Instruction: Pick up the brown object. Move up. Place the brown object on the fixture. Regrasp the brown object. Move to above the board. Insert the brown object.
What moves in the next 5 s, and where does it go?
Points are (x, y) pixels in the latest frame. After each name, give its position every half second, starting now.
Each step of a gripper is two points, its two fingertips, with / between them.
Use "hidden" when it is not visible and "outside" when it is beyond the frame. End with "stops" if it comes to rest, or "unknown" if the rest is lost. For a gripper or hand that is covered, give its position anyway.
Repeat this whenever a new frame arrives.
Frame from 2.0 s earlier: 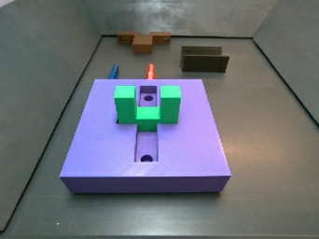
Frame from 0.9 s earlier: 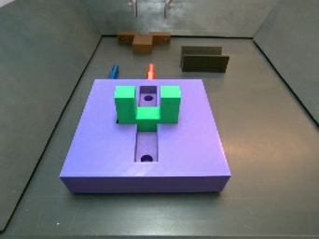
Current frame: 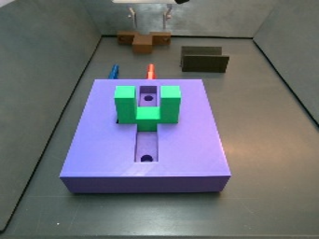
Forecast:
brown T-shaped block: (144, 42) (144, 42) (144, 42) (144, 42) (144, 42) (144, 42) (144, 42) (144, 42) (142, 40) (142, 36) (148, 23)
gripper: (163, 27)/(136, 27) (158, 34)/(131, 33) (155, 42)/(129, 41) (152, 45)/(127, 45) (153, 47)/(128, 46) (153, 47)/(128, 47) (147, 47)/(135, 47) (148, 48)/(137, 47) (147, 46)/(135, 45) (146, 39)/(134, 39) (149, 29)/(137, 28)

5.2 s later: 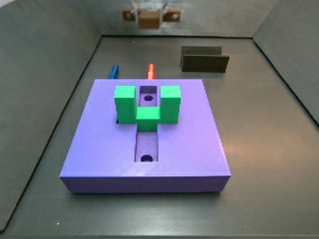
brown T-shaped block: (151, 18) (168, 8) (178, 9) (187, 19) (194, 31) (197, 40) (200, 48) stops
gripper: (157, 21)/(144, 21) (174, 11)/(160, 11) (186, 9)/(171, 9) (196, 18)/(180, 19) (204, 29)/(189, 29) (211, 41)/(197, 42) (212, 48)/(197, 48) (225, 38)/(191, 39) (233, 27)/(196, 33) (237, 21)/(199, 27) (240, 16)/(202, 22)

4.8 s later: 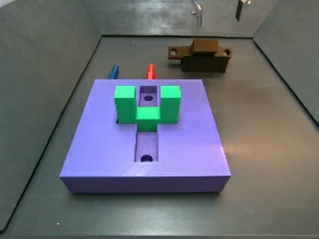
gripper: (238, 18)/(200, 24) (243, 17)/(204, 19) (242, 34)/(205, 30) (231, 35)/(197, 31) (228, 35)/(195, 34) (224, 37)/(191, 38) (218, 43)/(186, 43) (215, 48)/(184, 48) (213, 49)/(182, 48) stops

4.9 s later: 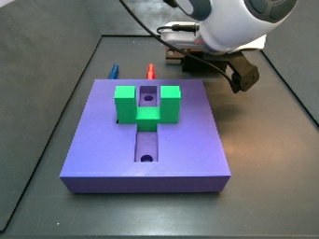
brown T-shaped block: (199, 50) (197, 50) (196, 49) (197, 48) (198, 46) (206, 9) hidden hidden hidden hidden hidden
gripper: (212, 49)/(182, 48) (207, 49)/(188, 48) (204, 49)/(190, 48) (204, 49)/(190, 48) (208, 45)/(195, 44) outside outside outside outside outside outside

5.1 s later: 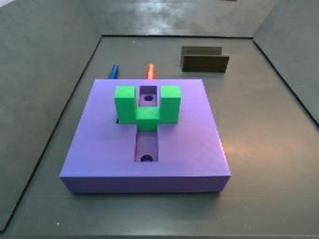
brown T-shaped block: hidden (173, 1) (163, 13) (156, 25) (157, 30) (158, 46) (155, 57) (149, 65) (146, 76) (140, 84) (138, 86)
gripper: outside outside outside outside outside (158, 23)/(155, 14) (156, 32)/(157, 22) (150, 46)/(153, 33) (145, 57)/(148, 45) (140, 64)/(143, 52) (138, 68)/(140, 55)

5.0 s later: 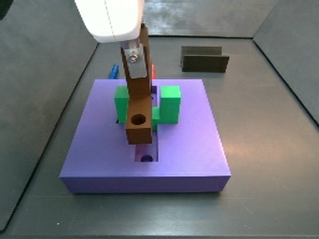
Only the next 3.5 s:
brown T-shaped block: (138, 86) (144, 89) (149, 92) (146, 97) (147, 102) (146, 107) (145, 112) (145, 116)
gripper: (138, 68)/(140, 55) (139, 75)/(141, 61) (148, 75)/(149, 62) (147, 80)/(148, 66) (149, 83)/(150, 70) (146, 89)/(148, 76) (145, 94)/(146, 81) (144, 103)/(145, 89)

